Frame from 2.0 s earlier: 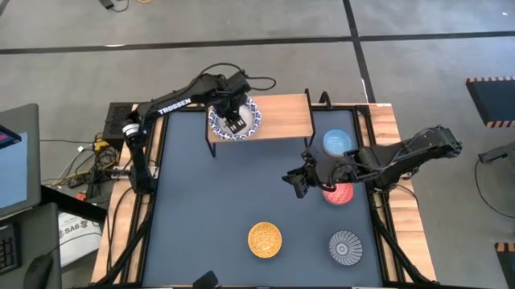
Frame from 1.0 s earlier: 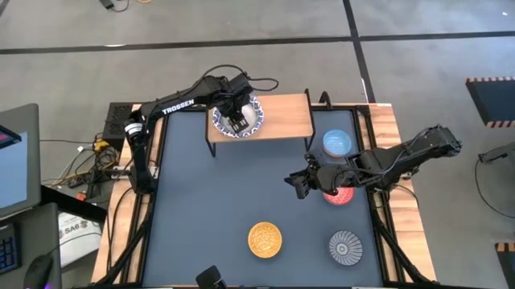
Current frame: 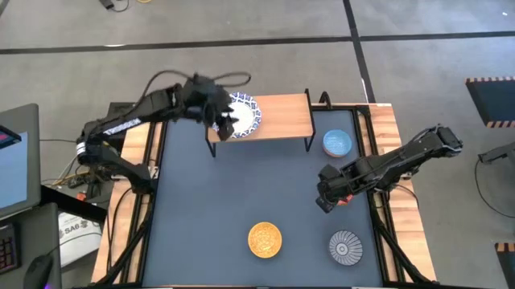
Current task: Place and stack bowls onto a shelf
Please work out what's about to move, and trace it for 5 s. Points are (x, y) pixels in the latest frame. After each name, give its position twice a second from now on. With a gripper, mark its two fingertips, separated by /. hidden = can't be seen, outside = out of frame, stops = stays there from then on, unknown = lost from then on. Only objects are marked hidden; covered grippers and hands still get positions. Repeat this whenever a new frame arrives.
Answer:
red patterned bowl: (338, 191) hidden (339, 185) (337, 184) (333, 183) (329, 183) hidden hidden hidden hidden (295, 110)
robot's left gripper: (235, 111)/(239, 119) (242, 154)/(245, 162) (240, 160)/(244, 169) (235, 163)/(238, 171) (235, 164)/(238, 173) (242, 166)/(244, 175) (244, 172)/(248, 181) (231, 173)/(237, 180) (222, 159)/(228, 166) (221, 155)/(227, 162) (225, 174)/(229, 181)
robot's right gripper: (326, 199)/(332, 193) (329, 205)/(334, 199) (331, 201)/(332, 199) (334, 203)/(334, 202) (332, 209)/(332, 208) (322, 202)/(323, 201) (303, 151)/(303, 149) (288, 124)/(288, 123) (291, 127)/(292, 124) (291, 123)/(294, 116) (293, 146)/(298, 141)

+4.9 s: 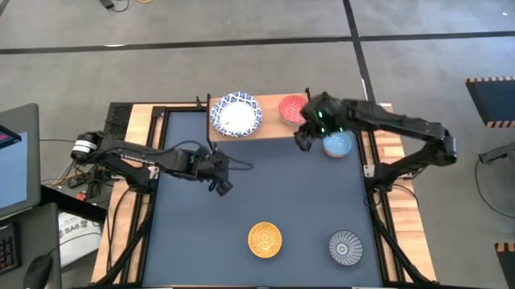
yellow patterned bowl: (265, 240) (265, 240) (265, 240) (265, 240) (265, 240) (265, 240) (267, 240) (269, 236) (271, 220) (269, 205) (272, 186)
robot's left gripper: (224, 167)/(229, 174) (217, 171)/(221, 179) (213, 158)/(216, 166) (208, 162)/(211, 170) (211, 177)/(213, 186) (226, 193)/(227, 202) (235, 203)/(235, 212) (239, 203)/(239, 212) (257, 196)/(257, 204) (266, 185)/(267, 194) (267, 180)/(267, 180)
robot's right gripper: (293, 135)/(298, 130) (290, 180)/(295, 177) (282, 217)/(287, 214) (266, 231)/(271, 228) (269, 225)/(274, 221) (274, 229)/(278, 224) (273, 237)/(277, 233) (277, 230)/(278, 230) (281, 204)/(281, 203) (278, 190)/(278, 188) (277, 183)/(278, 180)

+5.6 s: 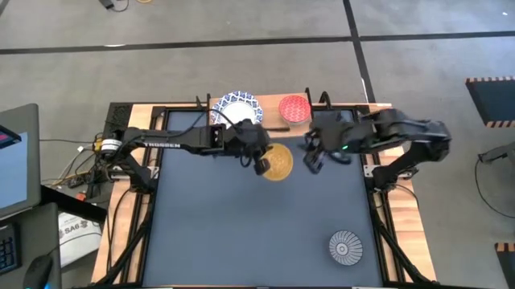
yellow patterned bowl: (275, 162) (284, 133) (290, 104) (291, 102) (291, 105) (291, 109) stops
robot's left gripper: (272, 146)/(272, 146) (276, 118)/(276, 119) (279, 93)/(279, 93) (284, 90)/(284, 91) (284, 93)/(285, 93) (285, 93)/(288, 97) (277, 90)/(282, 93) (278, 87)/(283, 91) (278, 92)/(282, 96) (280, 93)/(283, 97) (278, 83)/(282, 87)
robot's right gripper: (299, 146)/(306, 136) (316, 145)/(323, 138) (324, 142)/(331, 136) (331, 141)/(338, 135) (331, 140)/(339, 134) (332, 140)/(339, 134) (332, 140)/(339, 134) (332, 145)/(340, 140) stops

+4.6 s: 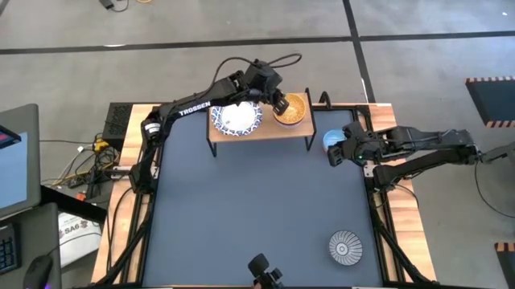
light blue bowl: (337, 143) (337, 143) (337, 143) (337, 143) (337, 139) (336, 130) (329, 117) (307, 118) (301, 118) (299, 118) (295, 102)
robot's left gripper: (281, 91)/(284, 95) (277, 83)/(281, 87) (274, 85)/(277, 90) (265, 98)/(268, 103) (266, 105)/(269, 110) (270, 119)/(272, 124) (285, 110)/(287, 116) (294, 101)/(297, 108) (288, 101)/(289, 104) (287, 100)/(287, 101) (282, 87)/(282, 87)
robot's right gripper: (328, 147)/(336, 144) (328, 145)/(337, 142) (343, 137)/(353, 135) (346, 141)/(352, 142) (343, 146)/(345, 146) (349, 138)/(350, 139) (343, 109)/(344, 109) (317, 106)/(318, 105) (311, 104)/(313, 103) (309, 107)/(313, 104) (305, 90)/(307, 88)

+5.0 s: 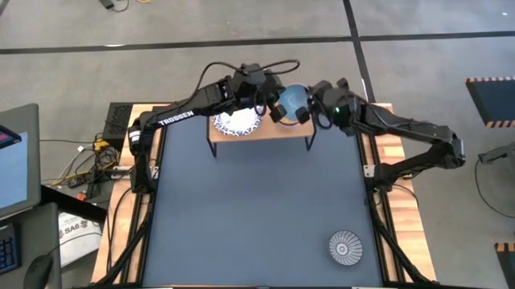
grey striped bowl: (346, 248) (346, 248) (346, 248) (346, 248) (346, 248) (346, 248) (346, 248) (346, 248) (346, 248) (346, 247) (332, 228)
robot's left gripper: (282, 87)/(282, 87) (274, 88)/(274, 88) (269, 94)/(269, 94) (265, 99)/(265, 99) (261, 111)/(261, 111) (256, 118)/(256, 118) (286, 150)/(286, 150) (289, 167)/(289, 171) stops
robot's right gripper: (305, 90)/(307, 88) (300, 100)/(302, 99) (296, 100)/(302, 98) (308, 101)/(317, 99) (301, 110)/(309, 108) (316, 136)/(323, 132) (325, 184)/(331, 178) (335, 222)/(341, 213) (348, 237)/(353, 228) (350, 239)/(355, 231) (350, 237)/(351, 236)

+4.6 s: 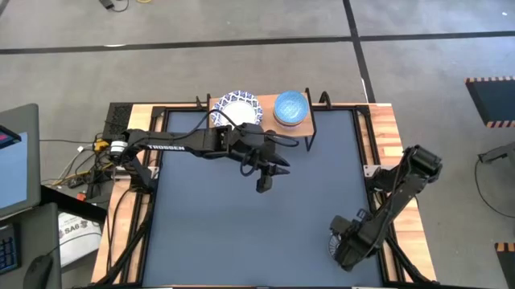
grey striped bowl: (345, 246) (328, 224) (311, 201) (297, 180) (293, 169) (294, 166) (295, 163) (291, 161) (289, 150) (289, 132) (290, 114)
robot's left gripper: (290, 166)/(290, 172) (287, 166)/(287, 171) (287, 155)/(287, 161) (282, 161)/(282, 167) (282, 149)/(283, 155) (282, 144)/(282, 147) (278, 144)/(280, 147) (281, 151)/(282, 151) (286, 137)/(286, 137) (279, 88)/(279, 88) (283, 99)/(283, 99)
robot's right gripper: (350, 239)/(354, 233) (347, 232)/(348, 231) (320, 192)/(321, 191) (307, 169)/(309, 168) (304, 161)/(305, 160) (302, 155)/(304, 154) (301, 150)/(302, 149) (298, 150)/(298, 150) (306, 140)/(307, 138) (328, 129)/(330, 128) (335, 126)/(336, 124)

